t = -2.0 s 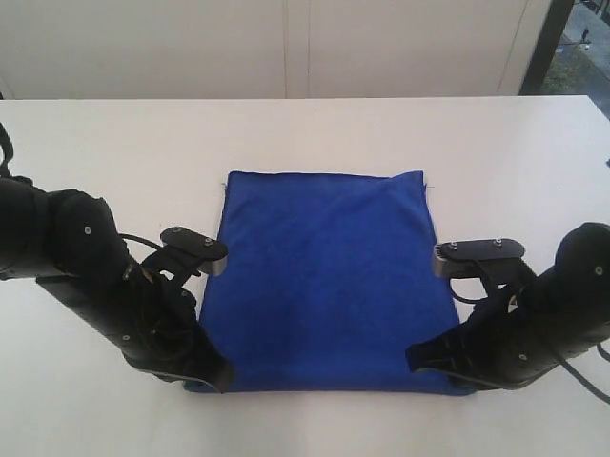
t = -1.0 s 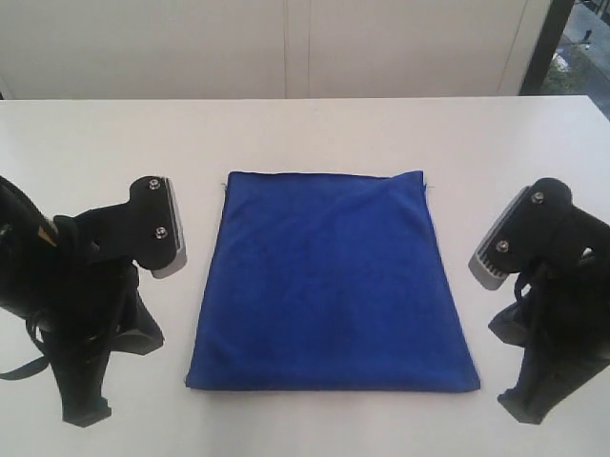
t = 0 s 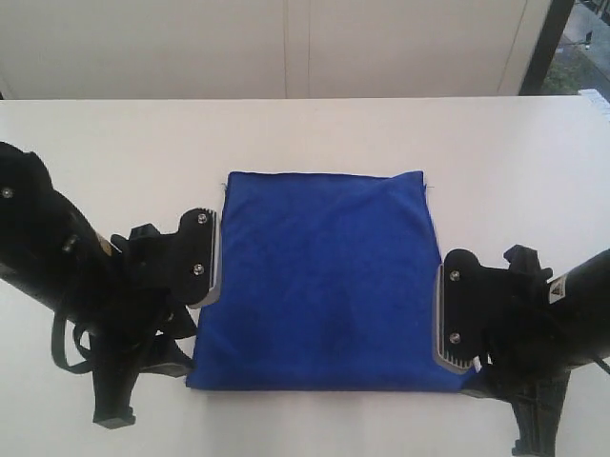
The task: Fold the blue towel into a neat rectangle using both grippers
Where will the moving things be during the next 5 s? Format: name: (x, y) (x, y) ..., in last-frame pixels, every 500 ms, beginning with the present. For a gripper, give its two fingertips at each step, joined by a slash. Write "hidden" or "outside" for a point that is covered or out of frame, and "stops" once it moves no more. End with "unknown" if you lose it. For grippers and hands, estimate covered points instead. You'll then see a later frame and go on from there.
blue towel: (329, 281) (329, 281) (329, 281) (328, 283) (321, 295) (316, 301) (316, 289) (317, 275) (311, 256) (311, 252) (310, 248)
left gripper: (195, 330)/(193, 368) (199, 341)/(195, 378) (203, 351)/(197, 388) (204, 365)/(197, 398) (193, 391)/(187, 413) (189, 397)/(183, 409) (208, 323)/(204, 333) (215, 244)/(212, 253) (193, 189)/(191, 199) (203, 193)/(200, 201) (201, 191)/(199, 200)
right gripper: (469, 371)/(462, 389) (463, 371)/(457, 392) (457, 370)/(453, 395) (452, 370)/(450, 396) (455, 375)/(456, 392) (455, 367)/(458, 377) (445, 305)/(448, 314) (424, 248)/(427, 257) (397, 202)/(400, 211) (375, 190)/(378, 198) (363, 183)/(366, 190)

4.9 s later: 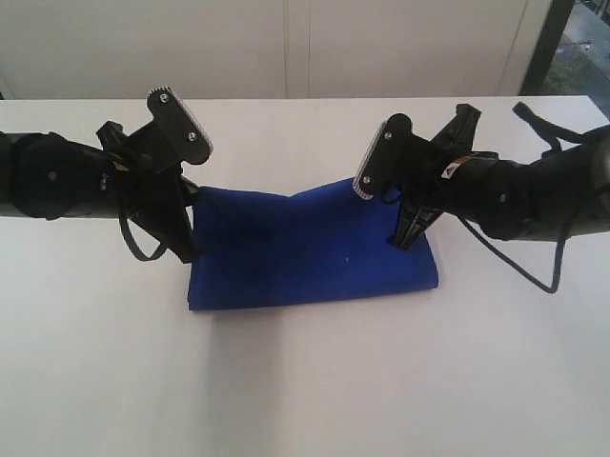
left gripper: (201, 191)/(199, 200) (199, 189)/(198, 199) (194, 182)/(204, 202) (190, 186)/(201, 210) (188, 192)/(171, 209) (185, 191)/(168, 225) (216, 202)/(194, 233) (214, 197)/(194, 229) (194, 201)/(172, 237) (200, 218)/(177, 253) (206, 235)/(181, 269)
right gripper: (363, 182)/(366, 189) (363, 186)/(366, 194) (371, 181)/(375, 196) (386, 177)/(391, 192) (400, 184)/(410, 197) (416, 218)/(457, 251) (398, 243)/(442, 273) (398, 248)/(446, 276) (402, 246)/(452, 273) (393, 243)/(437, 271) (383, 240)/(423, 269)

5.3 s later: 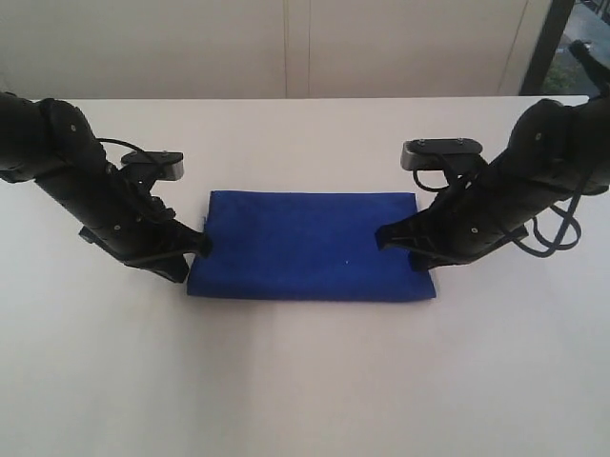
left gripper: (210, 246)/(184, 279) (208, 254)/(182, 288) (207, 262)/(180, 298) (209, 269)/(182, 304) (215, 274)/(188, 308) (205, 280)/(175, 309) (193, 281)/(158, 307) (185, 274)/(150, 301) (165, 256)/(130, 287) (97, 234)/(68, 270) (48, 227)/(27, 263)
right gripper: (377, 238)/(415, 268) (380, 235)/(418, 262) (383, 232)/(421, 257) (384, 229)/(422, 253) (384, 226)/(422, 249) (385, 248)/(424, 274) (388, 266)/(428, 290) (400, 258)/(439, 280) (425, 236)/(462, 259) (473, 201)/(503, 228) (502, 174)/(527, 199)

